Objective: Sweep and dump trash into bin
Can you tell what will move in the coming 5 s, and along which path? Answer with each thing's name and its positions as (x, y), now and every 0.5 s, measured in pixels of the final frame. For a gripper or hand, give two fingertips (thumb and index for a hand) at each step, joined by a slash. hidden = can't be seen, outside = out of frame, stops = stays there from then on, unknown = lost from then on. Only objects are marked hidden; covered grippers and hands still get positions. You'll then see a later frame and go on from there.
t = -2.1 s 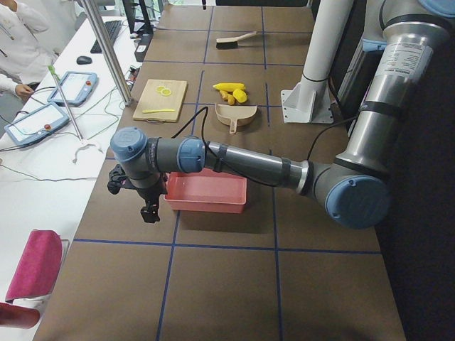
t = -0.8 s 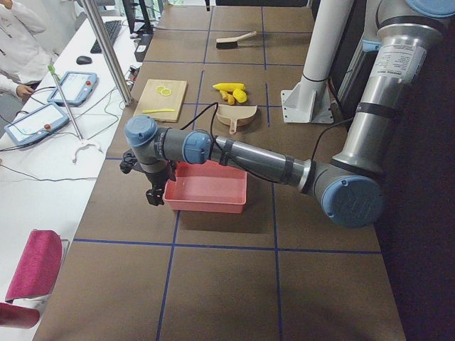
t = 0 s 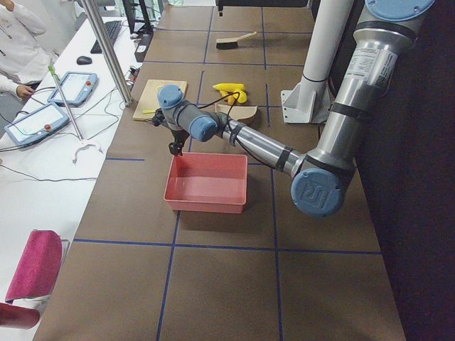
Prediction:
hand brush with black bristles: (233, 41) (233, 41) (233, 41) (233, 41) (233, 40) (231, 44) (229, 50) (229, 55) (230, 60) (231, 64) (232, 72)
left gripper: (176, 154)/(186, 142) (181, 142)/(192, 132) (187, 131)/(198, 122) (192, 124)/(205, 117) (198, 122)/(211, 116) (207, 123)/(222, 118) (217, 125)/(234, 121) (222, 125)/(238, 123) (224, 125)/(236, 123) (225, 124)/(233, 124) (225, 121)/(234, 121)
right gripper: (220, 16)/(220, 13) (229, 24)/(229, 20) (237, 32)/(237, 28) (243, 37)/(243, 33) (247, 39)/(247, 34) (246, 44)/(246, 39) (245, 49)/(245, 44) (245, 54)/(245, 49) (247, 59)/(247, 54) (249, 64)/(249, 58) (251, 72)/(251, 66)

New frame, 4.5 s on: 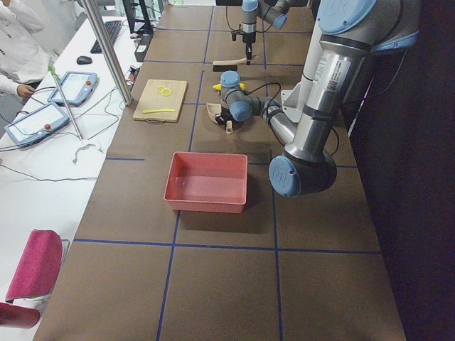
hand brush with black bristles: (231, 64) (232, 72) (233, 80) (233, 81) (232, 82) (231, 81) (229, 73) (225, 62) (217, 43) (213, 34) (213, 33)
beige dustpan: (227, 114) (228, 112) (228, 109) (229, 107) (230, 105) (230, 102) (228, 100) (222, 96) (209, 89) (195, 104) (180, 135)
yellow corn cob: (229, 87) (229, 88) (228, 90) (228, 92) (228, 94) (227, 94) (226, 91) (222, 87) (209, 81) (196, 95) (182, 124)
tan ginger root: hidden hidden (221, 98) (222, 99) (222, 101) (222, 101) (221, 99) (217, 96) (205, 90) (189, 106) (171, 137)
left gripper: (225, 124)/(233, 124) (225, 121)/(234, 121) (225, 118)/(234, 118) (226, 116)/(235, 116) (227, 114)/(235, 114) (227, 112)/(236, 112) (227, 110)/(235, 111) (224, 108)/(232, 109) (215, 104)/(223, 105) (203, 124)/(211, 124) (189, 161)/(197, 161)
right gripper: (249, 64)/(249, 58) (251, 72)/(251, 66) (252, 80)/(252, 74) (252, 81)/(252, 75) (251, 82)/(251, 76) (250, 81)/(250, 76) (248, 73)/(248, 68) (243, 63)/(243, 57) (234, 44)/(234, 39) (229, 36)/(229, 31) (229, 36)/(229, 30)
human hand on the right: (5, 2)/(1, 0) (8, 6)/(3, 3) (10, 11)/(5, 6) (18, 13)/(14, 8) (25, 15)/(23, 11) (31, 16)/(30, 12) outside outside outside outside outside

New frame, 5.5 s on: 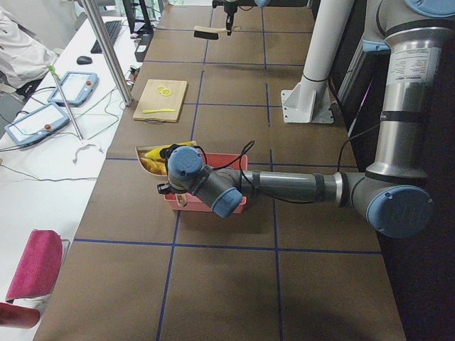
beige dustpan: (166, 164) (170, 176) (173, 185) (175, 177) (174, 142) (180, 114) (212, 109) (224, 111) (233, 115) stops
yellow corn cob: (168, 151) (179, 166) (190, 174) (200, 170) stops
yellow toy potato: hidden hidden (195, 184) (215, 179) (219, 178) stops
tan ginger root: (154, 166) hidden hidden (189, 178) (190, 183) (191, 187) stops
left gripper: (175, 195)/(184, 195) (163, 198)/(172, 199) (152, 193)/(162, 197) (150, 172)/(158, 179) (158, 147)/(168, 150) (172, 126)/(183, 127) (205, 120)/(214, 121) (218, 120)/(227, 121) (226, 121)/(236, 121) (224, 122)/(237, 121) (207, 126)/(226, 125)
human hand on the left: outside outside outside outside outside outside outside outside (38, 74)/(43, 77) (35, 58)/(41, 61) (36, 46)/(44, 48)

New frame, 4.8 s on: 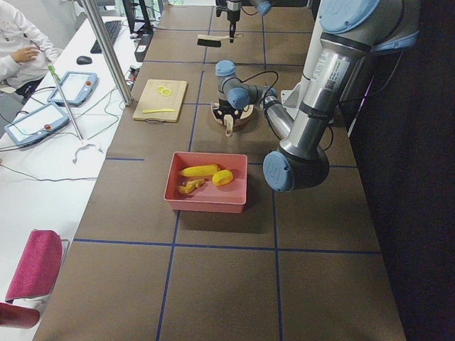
hand brush with black bristles: (215, 40) (220, 39) (225, 39) (231, 39) (235, 40) stops
left gripper: (222, 122)/(237, 121) (191, 131)/(213, 129) (179, 146)/(202, 141) (170, 162)/(193, 153) (163, 173)/(187, 161) (162, 176)/(185, 164) (160, 182)/(182, 167) (154, 202)/(174, 182) (152, 222)/(167, 196) (155, 228)/(167, 201) (158, 235)/(170, 208)
right gripper: (232, 42)/(232, 36) (236, 40)/(236, 34) (241, 40)/(241, 34) (246, 40)/(246, 35) (250, 40)/(250, 35) (248, 38)/(248, 33) (240, 25)/(240, 21) outside outside outside outside
human hand on the left: (33, 48)/(39, 51) (40, 43)/(49, 44) (39, 39)/(48, 40) (37, 35)/(45, 35) (34, 31)/(41, 31) (29, 28)/(35, 28) (29, 30)/(36, 30) (24, 26)/(30, 25) (15, 18)/(22, 18) (12, 16)/(20, 16) (18, 18)/(25, 18)
human hand on the right: outside outside outside outside (55, 58)/(57, 61) (53, 56)/(56, 61) (52, 57)/(55, 62) (53, 53)/(57, 59) (57, 48)/(61, 54) (62, 45)/(67, 49) (67, 42)/(71, 45)

